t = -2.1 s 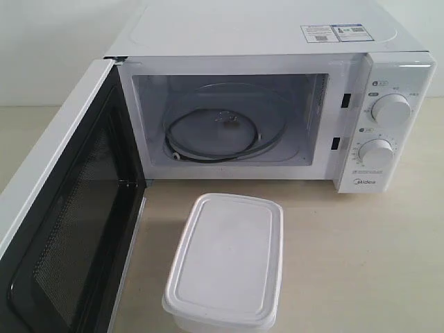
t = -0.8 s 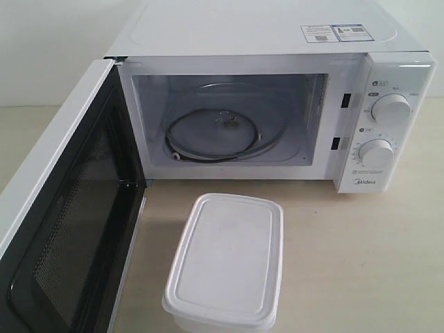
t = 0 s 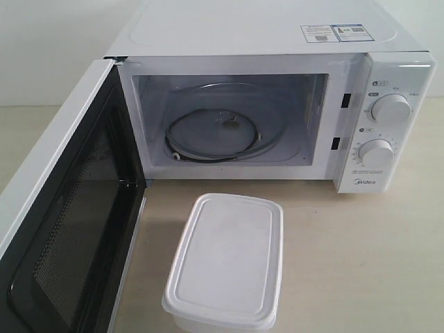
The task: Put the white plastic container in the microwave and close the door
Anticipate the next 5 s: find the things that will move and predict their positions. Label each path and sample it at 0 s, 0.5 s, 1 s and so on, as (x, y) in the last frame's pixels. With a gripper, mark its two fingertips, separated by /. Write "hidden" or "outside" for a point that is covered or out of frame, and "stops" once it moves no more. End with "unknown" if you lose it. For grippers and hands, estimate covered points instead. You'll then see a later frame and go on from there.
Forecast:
robot's right gripper: outside outside (402, 112)/(402, 112) (343, 197)/(343, 197) (305, 253)/(305, 253) (307, 242)/(307, 242) (290, 256)/(290, 256) (274, 258)/(293, 279) (264, 254)/(284, 276) (264, 256)/(277, 270) (265, 261)/(277, 273)

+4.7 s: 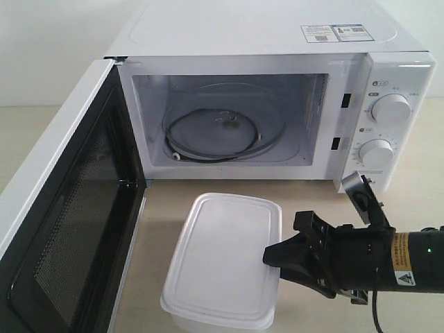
white plastic container: (223, 264) (221, 262) (247, 242) (255, 218) (228, 175) (206, 128) (214, 113) (222, 120) (225, 111) (222, 117) (221, 118)
robot's right gripper: (262, 254)/(275, 268) (268, 264)/(271, 268) (271, 256)/(275, 259) (312, 233)/(314, 237) (250, 185)/(252, 190) (222, 129)/(225, 134) (241, 107)/(243, 112) (249, 121)/(251, 126) (242, 111)/(243, 116) (239, 115)/(240, 118) (213, 154)/(213, 154)

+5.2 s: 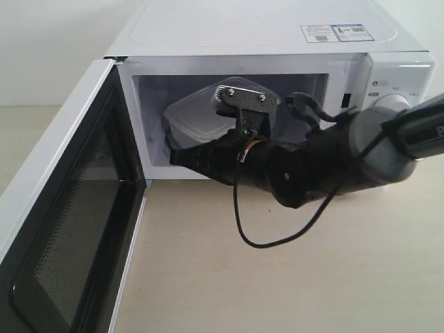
robot's right gripper: (203, 157)/(203, 157) (207, 152)/(207, 152) (163, 174)/(163, 174) (202, 169)/(202, 169) (202, 166)/(203, 166) (219, 137)/(219, 136) outside outside outside outside outside

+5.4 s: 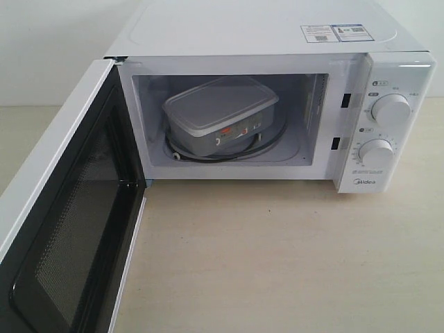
microwave door: (71, 219) (71, 219) (71, 219) (71, 219) (71, 219) (71, 219) (71, 219) (71, 219) (86, 214) (164, 189) (241, 165)
robot's left gripper: outside outside outside outside outside outside outside outside (20, 163)/(22, 163) (130, 162)/(132, 162) (197, 133)/(199, 133)

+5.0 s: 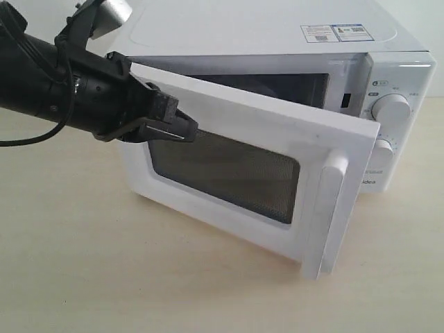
microwave door: (241, 165) (239, 132) stops
robot's left gripper: (197, 133)/(199, 133) (192, 132)/(194, 132) (183, 110)/(185, 110) (164, 72)/(166, 72) (66, 79)/(69, 80) (41, 85)/(44, 85) (10, 82)/(13, 83) (1, 116)/(4, 117) (12, 138)/(15, 139) (11, 134)/(14, 135) (11, 134)/(14, 135)
robot's right gripper: outside outside outside outside outside outside (279, 112)/(280, 112) (293, 125)/(293, 125) (320, 103)/(320, 103) (307, 92)/(307, 92) (330, 92)/(330, 92)

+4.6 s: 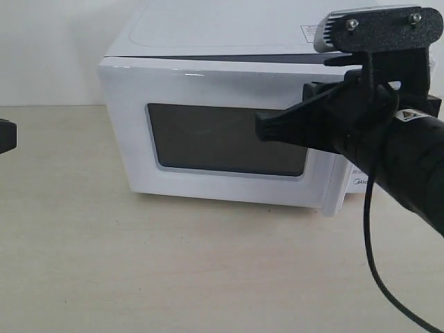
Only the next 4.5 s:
microwave door: (240, 133) (239, 131) (238, 128) (237, 126) stops
robot's left gripper: (11, 134)/(14, 135) (11, 134)/(14, 135) (11, 134)/(14, 135) (11, 133)/(14, 134) (10, 131)/(13, 132) (9, 127)/(12, 128) (8, 124)/(11, 125) (7, 121)/(10, 122) stops
robot's right gripper: (311, 91)/(311, 91) (337, 95)/(337, 95) (329, 88)/(329, 88) (316, 89)/(316, 89) (328, 87)/(328, 87) (308, 102)/(309, 102) (297, 102)/(297, 102) (320, 67)/(320, 67) outside outside

